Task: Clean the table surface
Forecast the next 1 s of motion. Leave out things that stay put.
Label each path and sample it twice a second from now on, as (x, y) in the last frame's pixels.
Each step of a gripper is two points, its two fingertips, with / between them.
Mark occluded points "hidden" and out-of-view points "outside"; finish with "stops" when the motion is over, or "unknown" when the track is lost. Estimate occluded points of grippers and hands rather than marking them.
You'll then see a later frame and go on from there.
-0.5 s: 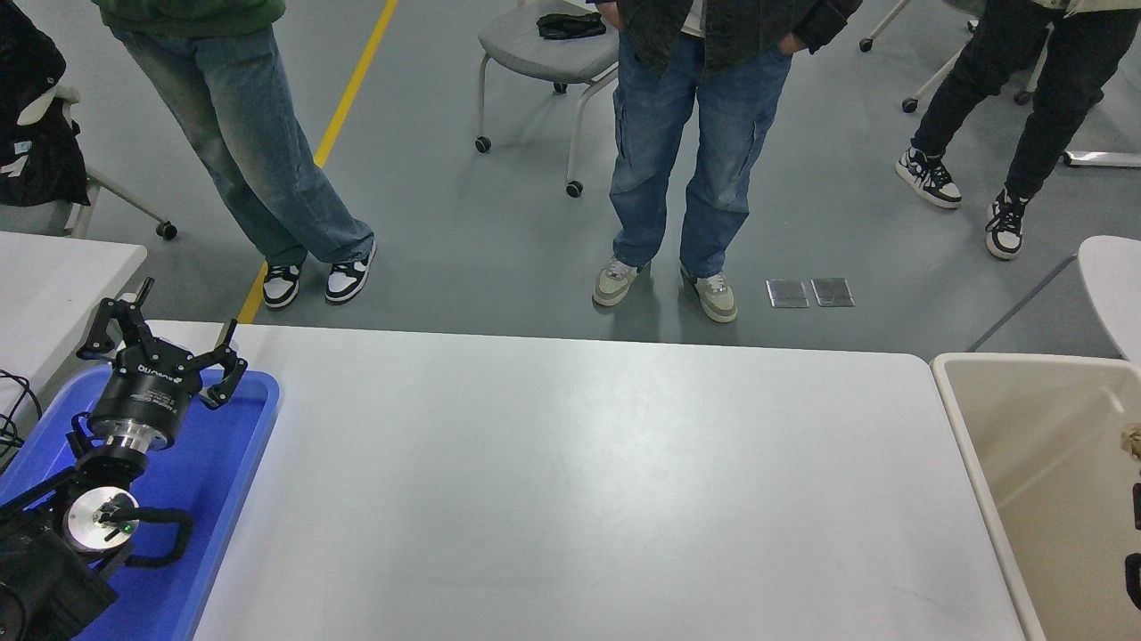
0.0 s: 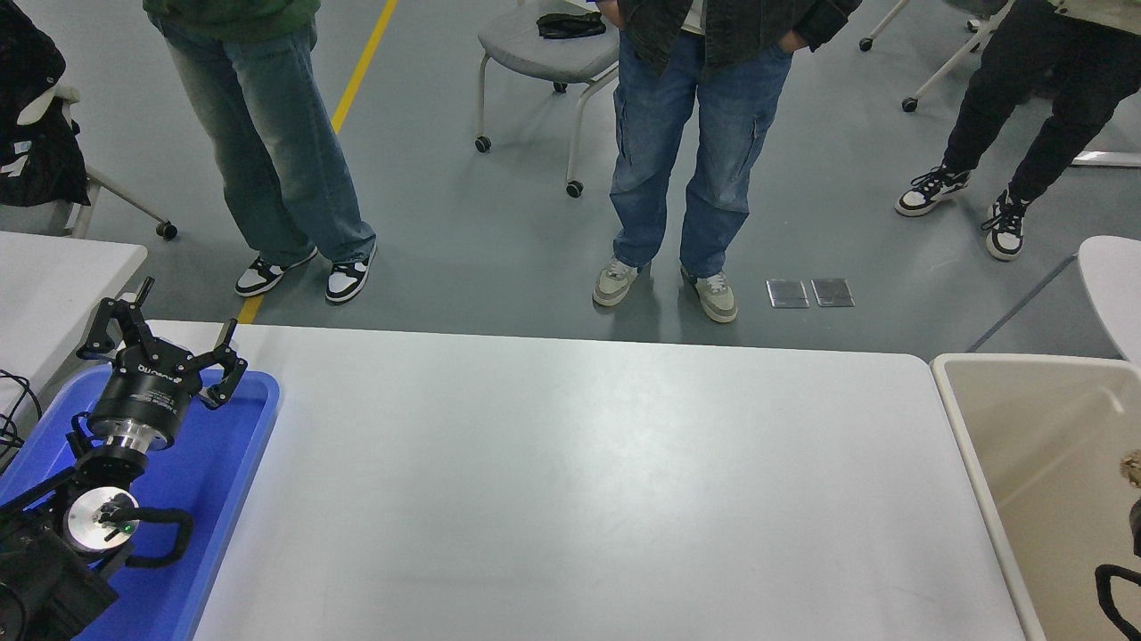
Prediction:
robot's right gripper: outside outside outside/(1096, 459)

